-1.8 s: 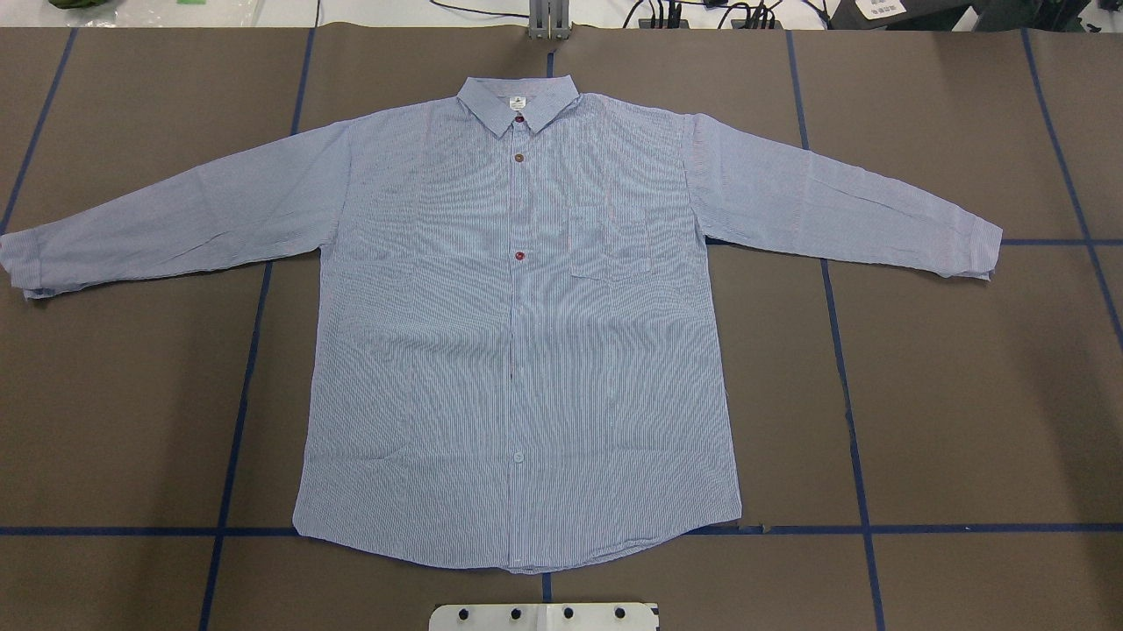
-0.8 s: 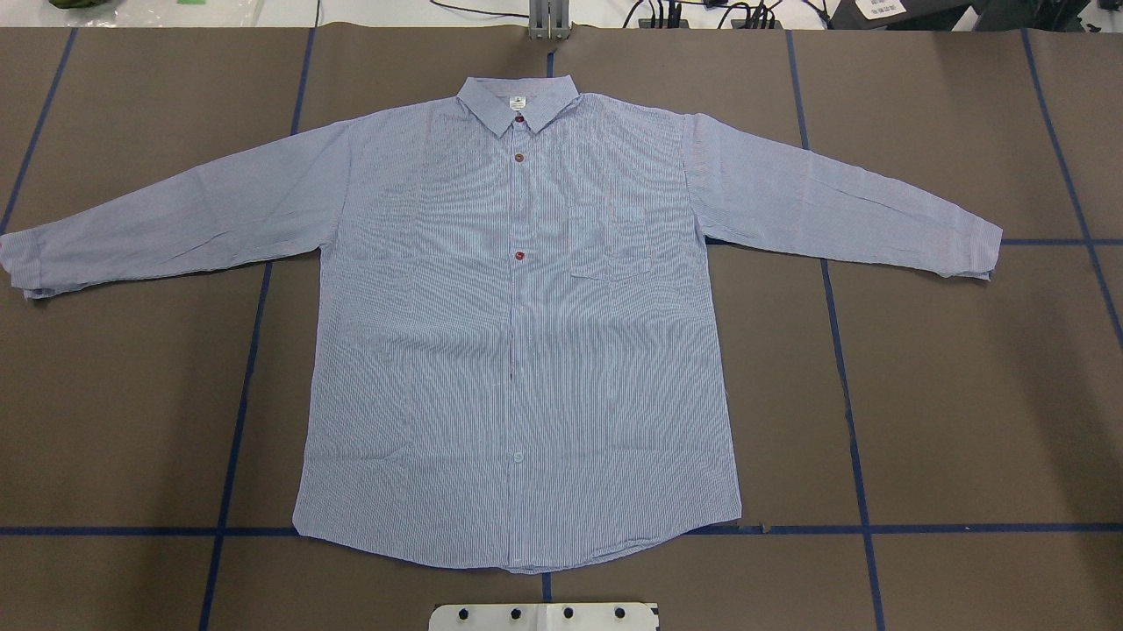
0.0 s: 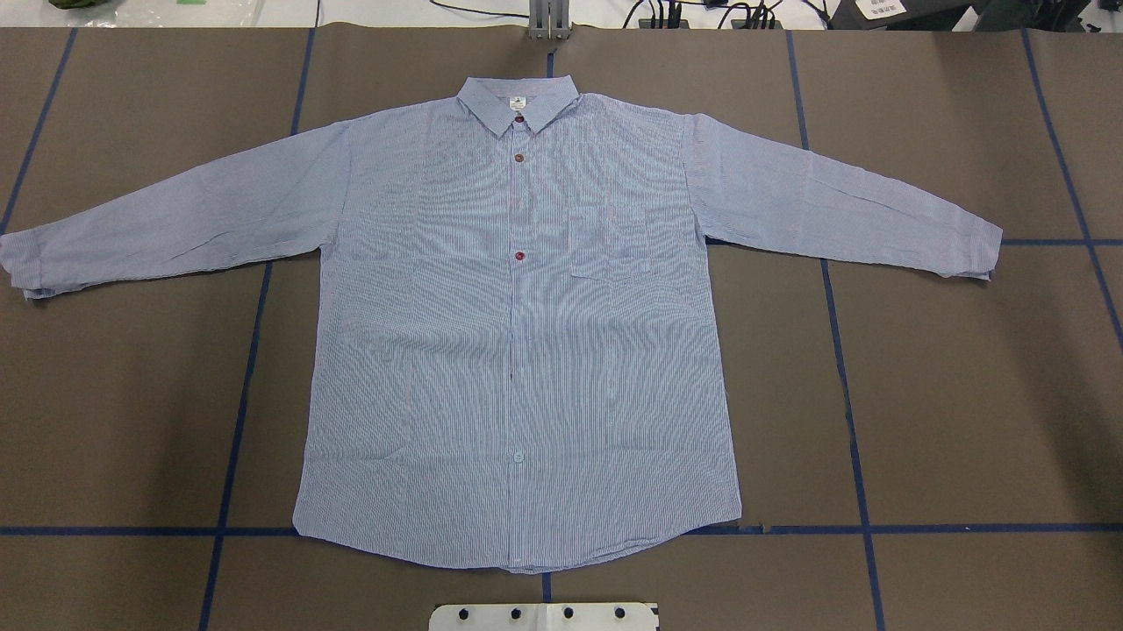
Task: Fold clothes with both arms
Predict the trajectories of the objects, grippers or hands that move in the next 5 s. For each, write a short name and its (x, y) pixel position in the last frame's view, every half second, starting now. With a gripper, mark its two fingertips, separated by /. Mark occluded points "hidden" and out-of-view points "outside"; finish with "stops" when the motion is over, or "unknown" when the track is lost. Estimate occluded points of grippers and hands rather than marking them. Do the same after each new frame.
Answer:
blue striped shirt: (509, 305) (509, 305) (509, 305) (509, 305) (509, 305) (509, 305) (509, 305) (507, 305) (498, 307) (486, 311) (478, 315)
robot's right gripper: outside (1056, 231)/(1117, 226) (975, 252)/(1033, 255) (961, 255)/(1009, 258) (963, 256)/(1003, 260) (969, 256)/(990, 258) (982, 259)/(982, 259) (960, 223)/(960, 223) (824, 130)/(824, 130) (631, 111)/(631, 111) (501, 136)/(501, 136)

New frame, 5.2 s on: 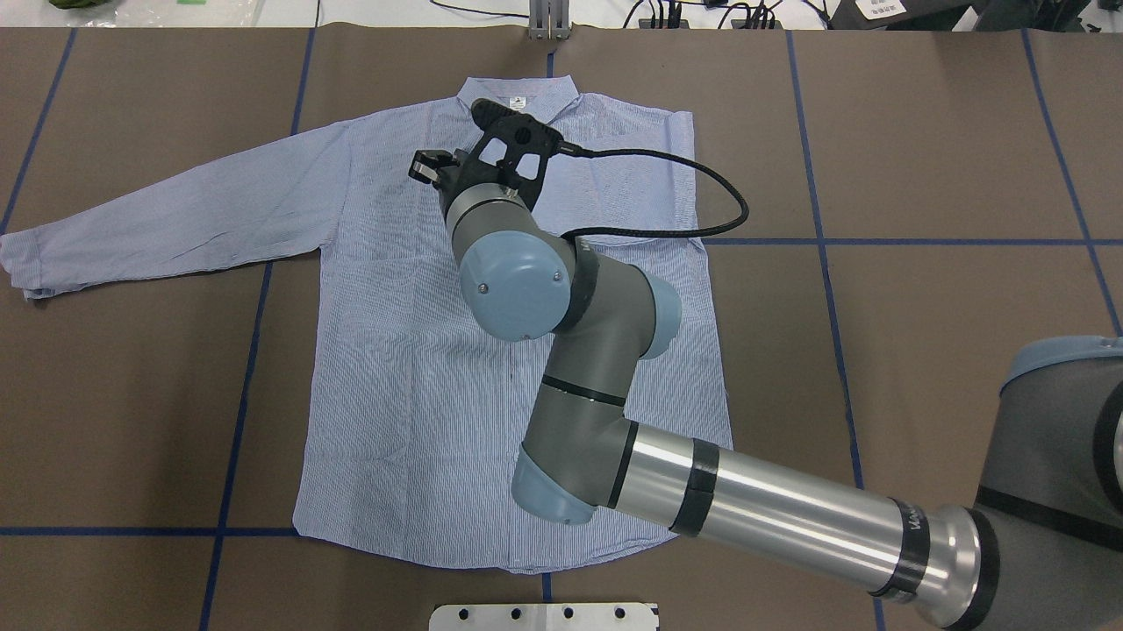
robot's left gripper: outside outside outside outside outside outside outside outside/(26, 280) (12, 282)/(38, 285) (32, 280)/(33, 280) (91, 246)/(92, 246)
robot's right gripper: (461, 155)/(461, 155) (424, 189)/(425, 189) (399, 195)/(448, 206) (438, 181)/(505, 196) (604, 156)/(678, 159) (781, 170)/(856, 158) (913, 193)/(984, 174) (938, 195)/(1009, 177) stops

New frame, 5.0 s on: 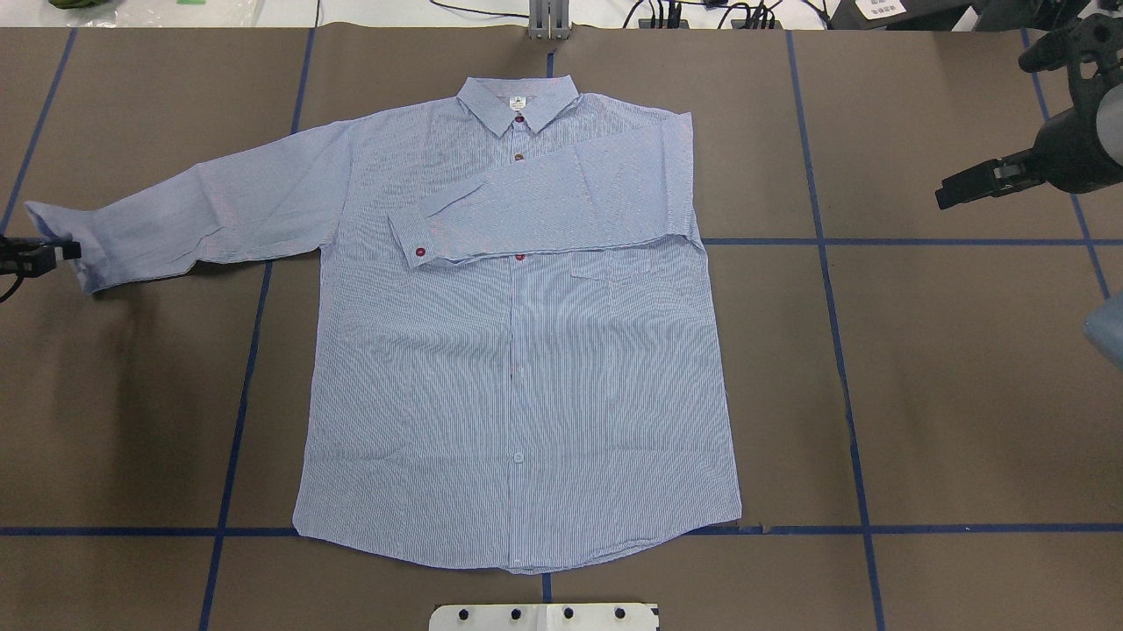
blue striped shirt: (479, 317) (489, 320) (508, 328) (516, 335) stops
robot's left gripper: (84, 251)/(84, 251) (234, 192)/(234, 192) (427, 176)/(428, 176) (543, 172)/(544, 172) (591, 203)/(592, 204) (604, 220)/(620, 224) (566, 234)/(621, 252) (469, 274)/(530, 299) (307, 352)/(372, 371) (279, 470)/(347, 477) (285, 499)/(337, 495)
robot's right gripper: (942, 198)/(1014, 181) (941, 197)/(1012, 180) (940, 196)/(1011, 179) (938, 195)/(1009, 178) (938, 194)/(1009, 177) (938, 196)/(1009, 179) (905, 203)/(975, 194) (793, 282)/(863, 282) (717, 409)/(789, 413) (707, 445)/(780, 448) (707, 443)/(780, 446)

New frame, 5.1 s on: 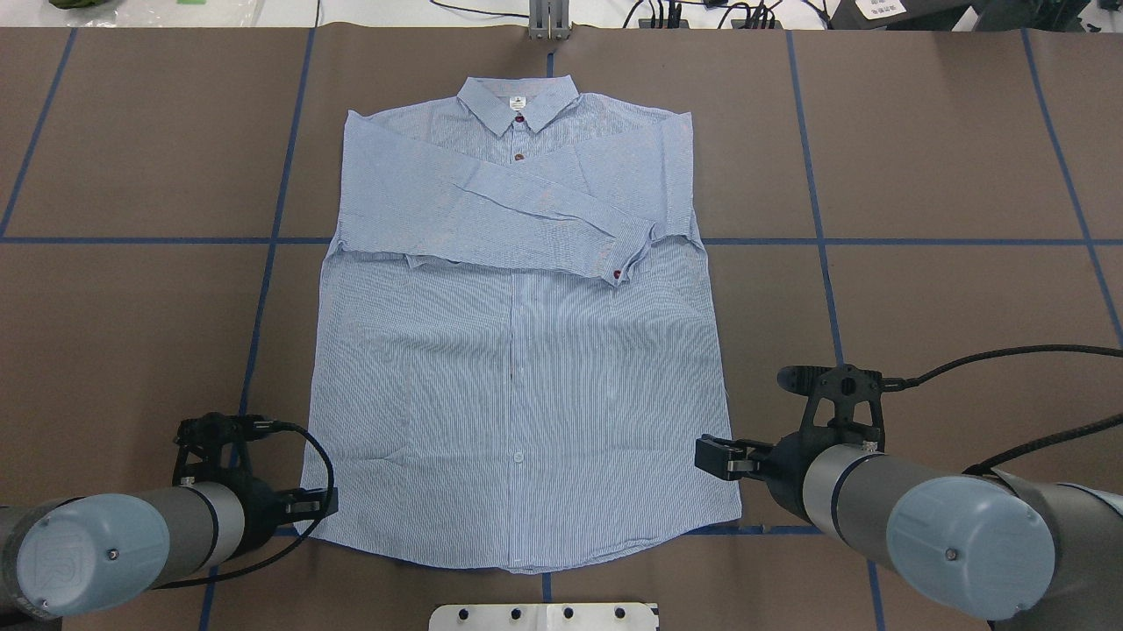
robot's left gripper: (286, 499)/(335, 496) (284, 503)/(333, 499) (287, 506)/(332, 503) (293, 519)/(334, 516) (304, 523)/(329, 521) (318, 522)/(319, 522) stops
robot's right gripper: (707, 443)/(780, 446) (708, 443)/(781, 446) (709, 443)/(781, 446) (710, 444)/(783, 447) (712, 445)/(784, 447) (717, 451)/(789, 453) (711, 491)/(782, 496) (715, 515)/(769, 517) (719, 514)/(760, 515) (718, 515)/(756, 516) (722, 515)/(738, 515)

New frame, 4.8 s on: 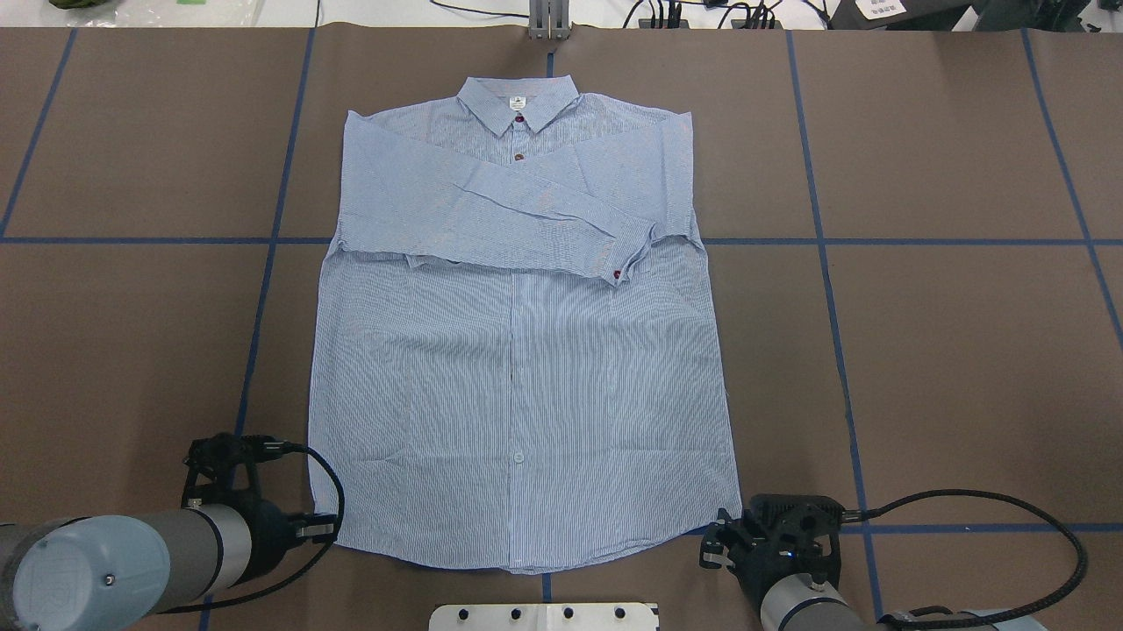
blue striped shirt: (518, 337) (519, 337) (519, 337) (519, 337) (519, 337) (519, 337) (519, 337) (519, 341) (519, 370) (504, 414) (506, 348)
robot's left gripper: (326, 520)/(327, 520) (327, 520)/(327, 520) (332, 521)/(332, 521) (330, 521)/(331, 521) (331, 522)/(332, 522) (331, 522)/(332, 522) (332, 521)/(332, 521) (335, 522)/(335, 522) (300, 561)/(301, 561) (249, 503)/(250, 503) (290, 336)/(291, 336)
robot's right gripper: (719, 515)/(749, 516) (726, 512)/(726, 512) (729, 508)/(729, 508) (733, 502)/(734, 502) (715, 499)/(755, 501) (712, 499)/(750, 502) (720, 498)/(724, 498) (728, 493)/(729, 493) (757, 502)/(758, 502) (776, 459)/(777, 460) (767, 318)/(768, 318)

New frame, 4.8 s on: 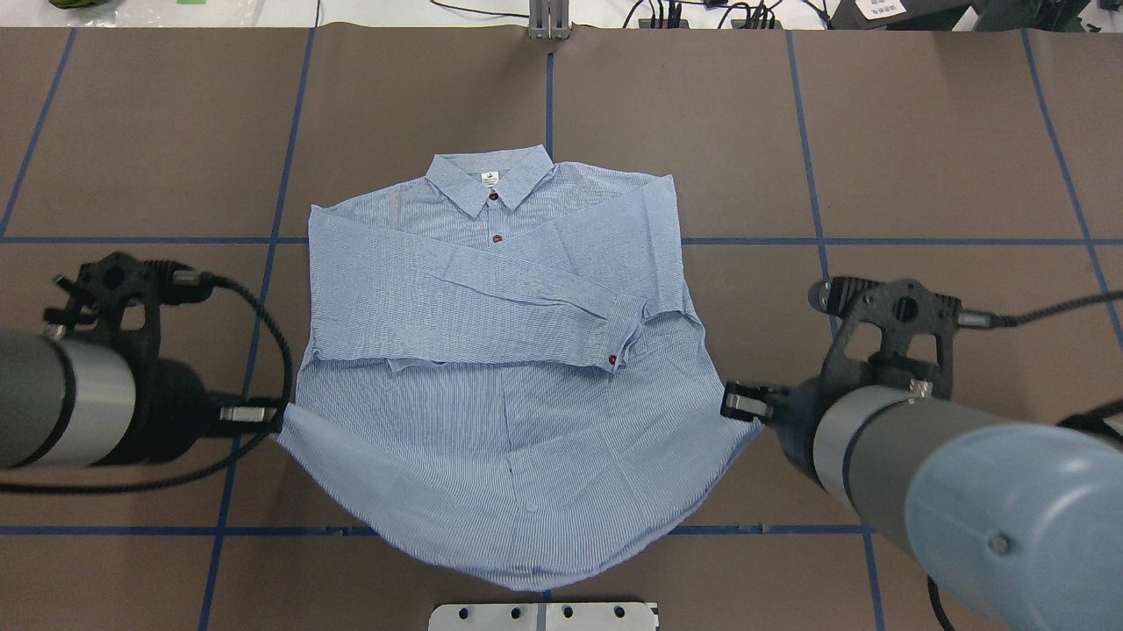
blue striped shirt: (505, 375) (507, 299) (506, 287) (504, 283) (504, 280) (504, 278) (504, 272) (502, 268) stops
robot's left gripper: (286, 392)/(286, 392) (280, 248)/(281, 248) (311, 182)/(312, 182) (323, 181)/(324, 181) (318, 185)/(319, 185) (319, 175)/(320, 175) (318, 172)/(318, 172) (312, 167)/(313, 167) (282, 148)/(318, 161) (244, 191)/(302, 213) (245, 303)/(299, 318)
robot's right gripper: (768, 371)/(769, 372) (749, 241)/(750, 241) (701, 182)/(702, 183) (689, 180)/(690, 180) (691, 169)/(692, 169) (685, 160)/(686, 160) (681, 150)/(682, 150) (680, 144)/(685, 145) (649, 128)/(700, 136) (668, 139)/(733, 150) (670, 144)/(735, 154)

